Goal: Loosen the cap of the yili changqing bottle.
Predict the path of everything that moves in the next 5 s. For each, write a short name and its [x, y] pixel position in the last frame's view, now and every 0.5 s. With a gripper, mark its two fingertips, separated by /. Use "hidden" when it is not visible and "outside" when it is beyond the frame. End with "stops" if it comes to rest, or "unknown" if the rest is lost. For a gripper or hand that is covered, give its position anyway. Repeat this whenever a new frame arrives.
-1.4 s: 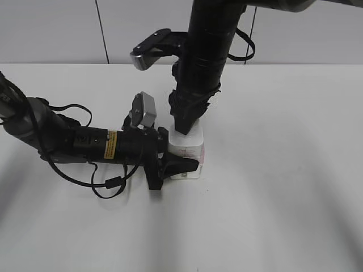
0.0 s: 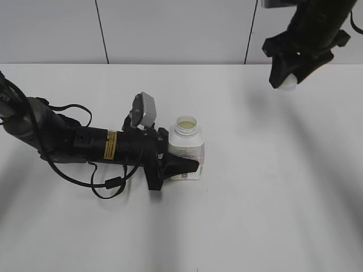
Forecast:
white bottle cap: [287, 82] [297, 128] [296, 137] [295, 145] [294, 149] [292, 150] [290, 151] stops
robot's left gripper: [192, 153]/[195, 166] [193, 155]/[195, 168] [193, 155]/[195, 168] [193, 155]/[195, 168] [193, 155]/[195, 168] [193, 155]/[196, 168] [194, 152]/[197, 167] [194, 148]/[198, 165] [196, 147]/[200, 165] [198, 133]/[202, 151] [200, 101]/[204, 120]
robot's right gripper: [272, 85]/[290, 81] [287, 130]/[304, 128] [284, 136]/[302, 134] [287, 142]/[305, 140] [286, 151]/[303, 149] [283, 152]/[306, 150] [285, 150]/[309, 149] [286, 152]/[310, 150] [290, 126]/[315, 125] [293, 112]/[319, 111] [298, 99]/[324, 98]

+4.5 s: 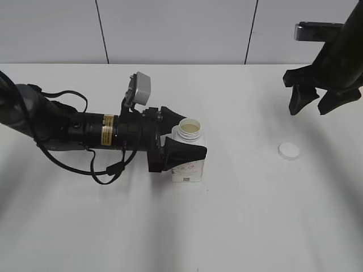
robot's left gripper: [198, 134]/[201, 152] [200, 104]/[204, 122] [169, 31]/[180, 45] [38, 40]/[66, 41] [33, 98]/[61, 97] [9, 109]/[39, 110] outside outside outside stops
robot's right gripper: [293, 113]/[319, 112] [298, 100]/[324, 99] [311, 63]/[339, 62] [320, 61]/[348, 59] [322, 62]/[352, 59] [356, 97]/outside outside outside stops

